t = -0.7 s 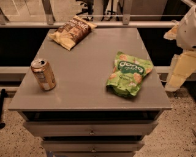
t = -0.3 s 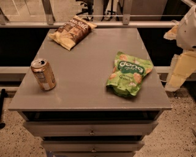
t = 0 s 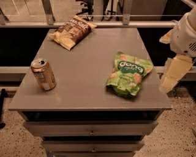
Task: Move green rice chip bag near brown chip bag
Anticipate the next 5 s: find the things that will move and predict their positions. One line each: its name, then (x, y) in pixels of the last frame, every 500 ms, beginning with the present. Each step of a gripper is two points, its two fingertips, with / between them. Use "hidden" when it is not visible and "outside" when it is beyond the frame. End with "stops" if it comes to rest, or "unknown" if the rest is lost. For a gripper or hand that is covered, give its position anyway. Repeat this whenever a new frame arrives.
green rice chip bag: (129, 74) (129, 74) (129, 74) (129, 73) (129, 73) (129, 73) (130, 73) (130, 73) (130, 72) (130, 71) (132, 68)
robot gripper: (163, 91)/(160, 41) (146, 93)/(147, 56) (136, 93)/(139, 61) (130, 92)/(134, 62) (125, 91)/(131, 61) (120, 90)/(127, 60) (113, 90)/(121, 61) (105, 91)/(114, 61) (105, 86)/(111, 67) (109, 81)/(111, 73) (113, 75)/(115, 69)

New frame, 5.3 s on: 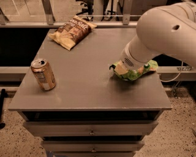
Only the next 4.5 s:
green rice chip bag: (134, 65) (130, 58) (119, 40) (107, 32) (98, 30) (97, 32) (96, 33) (96, 34) stops
robot gripper: (117, 71)/(119, 65) (115, 64)/(117, 59) (107, 47)/(109, 42) (98, 40)/(99, 36) (89, 38)/(91, 34) (89, 39)/(90, 35) (89, 40)/(90, 35) (87, 46)/(90, 33) (86, 53)/(90, 30) (87, 54)/(92, 31)

